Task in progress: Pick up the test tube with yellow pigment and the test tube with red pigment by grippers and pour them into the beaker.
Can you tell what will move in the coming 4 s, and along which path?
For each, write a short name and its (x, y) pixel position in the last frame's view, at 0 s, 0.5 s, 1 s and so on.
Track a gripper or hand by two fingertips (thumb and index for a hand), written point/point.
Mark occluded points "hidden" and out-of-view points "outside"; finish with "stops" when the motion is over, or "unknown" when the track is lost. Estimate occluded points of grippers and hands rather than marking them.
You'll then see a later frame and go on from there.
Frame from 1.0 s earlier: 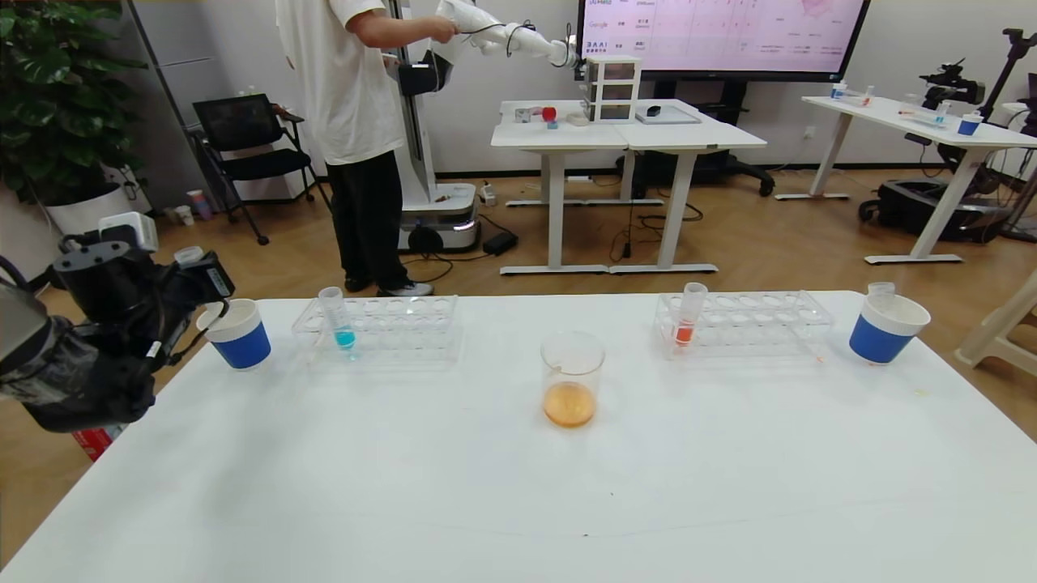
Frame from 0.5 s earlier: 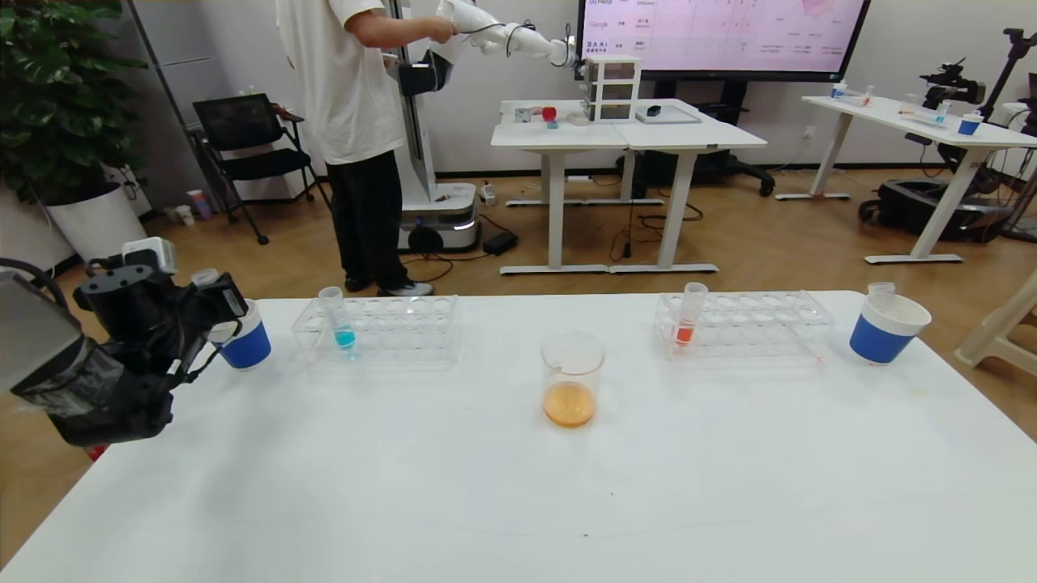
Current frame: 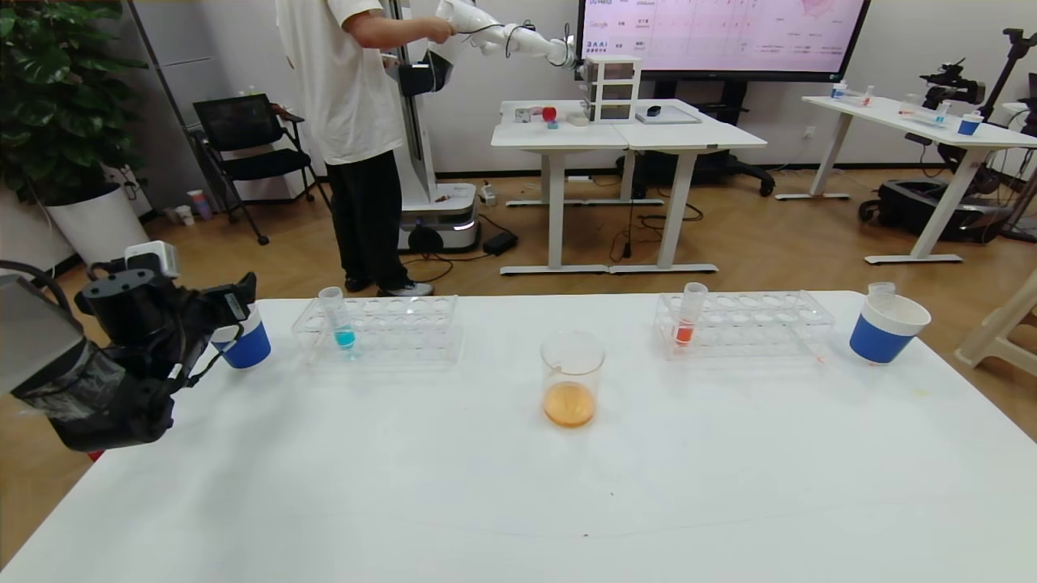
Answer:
hand on the left: (399, 60)/(402, 71) (396, 59)/(400, 70) (394, 58)/(399, 70) (392, 59)/(397, 70) (391, 59)/(395, 69) (375, 64)/(376, 74) (314, 102)/(314, 110) (286, 113)/(285, 122) outside
hand on the right: (454, 26)/(450, 36) (451, 28)/(449, 37) (449, 29)/(447, 39) (443, 28)/(444, 38) (425, 42)/(431, 53) (413, 82)/(409, 92) (409, 98)/(405, 106) (401, 112)/(398, 122) (392, 116)/(391, 128)
robot's left gripper: (186, 292)/(253, 277) (185, 266)/(255, 251) (264, 212)/(335, 201) (257, 172)/(339, 161) (157, 132)/(275, 133) outside/(64, 240) outside outside outside

